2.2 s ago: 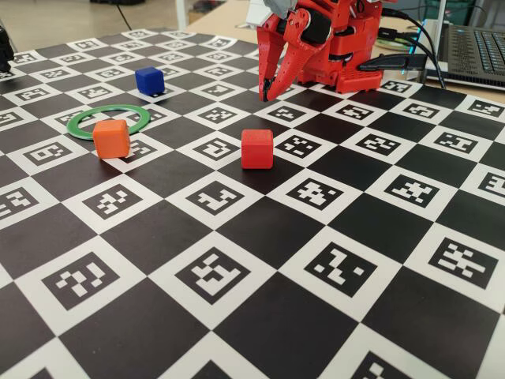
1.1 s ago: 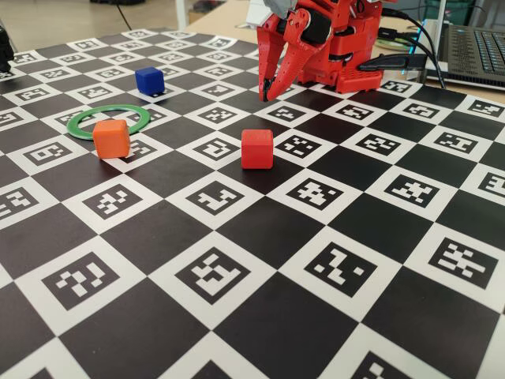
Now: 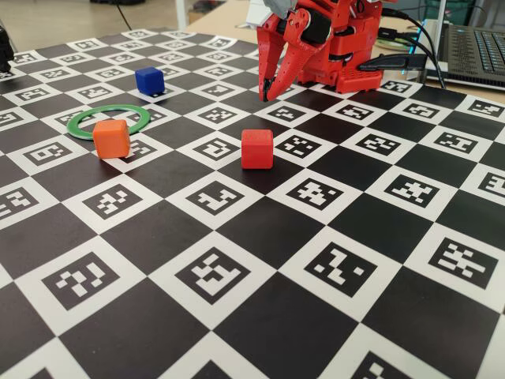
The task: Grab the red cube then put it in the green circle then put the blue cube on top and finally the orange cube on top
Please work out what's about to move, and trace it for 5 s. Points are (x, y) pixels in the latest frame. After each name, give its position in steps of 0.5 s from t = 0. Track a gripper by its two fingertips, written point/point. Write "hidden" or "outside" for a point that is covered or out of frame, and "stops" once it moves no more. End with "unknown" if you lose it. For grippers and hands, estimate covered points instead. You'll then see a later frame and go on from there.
red robot gripper: (268, 100)/(262, 100) (267, 75)/(261, 76) outside (264, 32)/(313, 31) (251, 79)/(300, 71) (234, 137)/(282, 121) (228, 159)/(273, 140) (225, 163)/(264, 143) (247, 169)/(256, 145) (252, 167)/(256, 146) (256, 165)/(255, 147)

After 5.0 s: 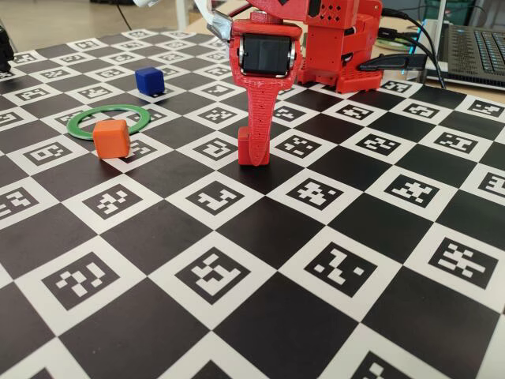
red cube: (254, 146) (228, 99) (137, 13) (124, 46) (111, 79) (110, 92) (112, 99) (114, 106) (110, 109) stops
red robot gripper: (256, 165)/(255, 147) (226, 116)/(231, 101) (124, 28)/(151, 20) (109, 60)/(139, 52) (94, 93)/(127, 84) (93, 105)/(126, 96) (95, 112)/(127, 103) (97, 119)/(128, 110) (90, 123)/(127, 113) (80, 123)/(128, 111) (68, 82)/(128, 77)

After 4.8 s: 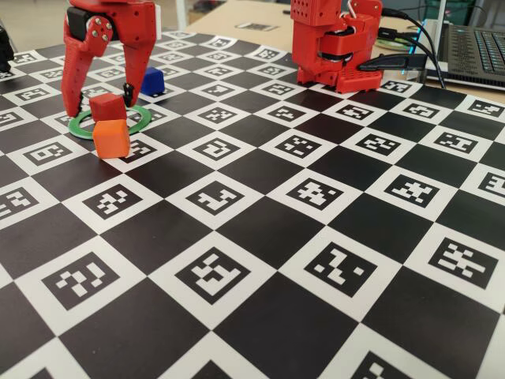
blue cube: (150, 81) (150, 81) (150, 81) (150, 81) (150, 81) (151, 81) (152, 81) (144, 62) (128, 24) (120, 10) (111, 41)
red robot gripper: (73, 117)/(129, 107) (59, 29)/(126, 34) (90, 4)/(153, 10) (118, 58)/(170, 54) (113, 85)/(166, 80) (122, 87)/(165, 81) (131, 89)/(164, 82) (128, 73)/(157, 65) (109, 35)/(143, 27) (99, 20)/(135, 12) (89, 52)/(125, 43)

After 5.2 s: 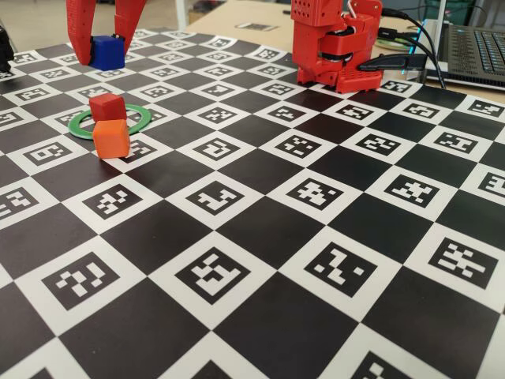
blue cube: (107, 53) (104, 68) (109, 79) (109, 82) (105, 82) stops
red robot gripper: (85, 65)/(122, 56) (83, 81)/(119, 70) (89, 91)/(123, 81) (89, 94)/(123, 84) (74, 94)/(122, 85) (59, 69)/(125, 67) (61, 23)/(139, 33) (56, 46)/(145, 53) (56, 124)/(142, 116) (62, 151)/(146, 137) (56, 147)/(144, 140)

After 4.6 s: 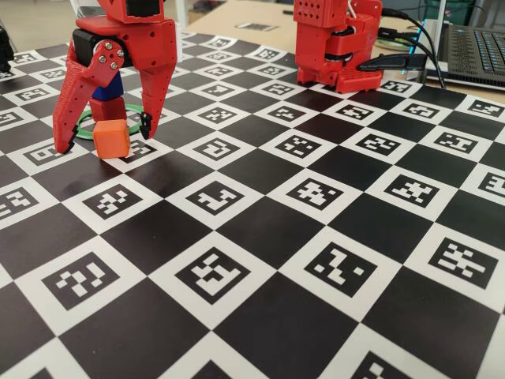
orange cube: (111, 139) (111, 139) (111, 139) (111, 139) (111, 138) (118, 134) (118, 93) (113, 30) (107, 12) (102, 25) (97, 37)
red robot gripper: (63, 153)/(147, 139) (54, 145)/(144, 140) (46, 139)/(140, 141) (49, 140)/(133, 144) (76, 143)/(131, 143) (95, 140)/(137, 136) (96, 99)/(137, 93) (91, 33)/(129, 27) (86, 15)/(123, 8) (81, 29)/(118, 22) (76, 44)/(113, 36)

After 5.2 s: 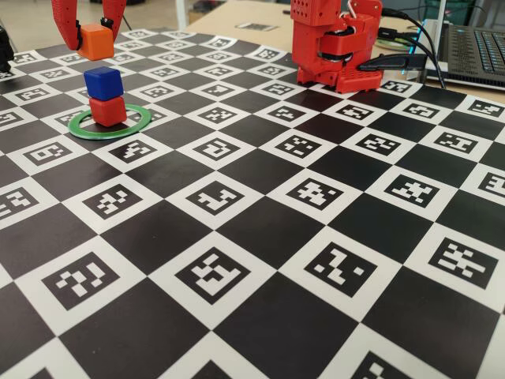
orange cube: (95, 42) (96, 48) (99, 55) stops
red robot gripper: (74, 50)/(111, 42) (75, 56)/(112, 49) (79, 64)/(114, 54) (65, 65)/(115, 54) (36, 20)/(115, 29) (110, 48)/(161, 54) (184, 76)/(207, 80) (258, 104)/(252, 105) (263, 99)/(257, 100) (267, 100)/(261, 101) (267, 100)/(261, 101)

